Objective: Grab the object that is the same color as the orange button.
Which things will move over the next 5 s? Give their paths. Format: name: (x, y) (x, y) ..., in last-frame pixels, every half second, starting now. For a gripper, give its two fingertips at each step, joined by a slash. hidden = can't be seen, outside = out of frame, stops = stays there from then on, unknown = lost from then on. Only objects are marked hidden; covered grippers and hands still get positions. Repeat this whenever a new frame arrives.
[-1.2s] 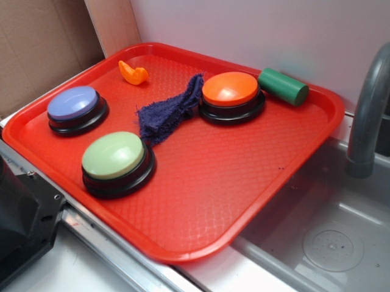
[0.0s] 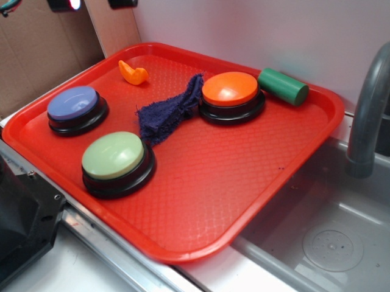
robot's right gripper: (74, 13)/(120, 8) (77, 10)/outside (99, 53)/(141, 47) (119, 78)/(158, 71) (129, 93)/(162, 85) (125, 54)/(143, 52) (150, 7)/(163, 8) (111, 20)/(139, 18) (112, 55)/(153, 48) (114, 81)/(153, 75) (114, 91)/(141, 86)

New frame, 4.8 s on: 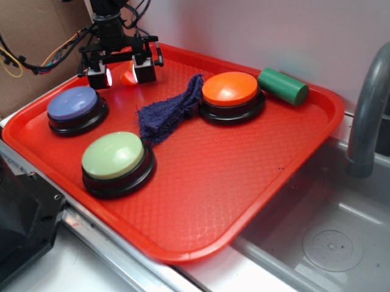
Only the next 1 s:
robot's right gripper: (109, 90)/(143, 84) (122, 90)/(140, 87) (144, 37)/(164, 36)

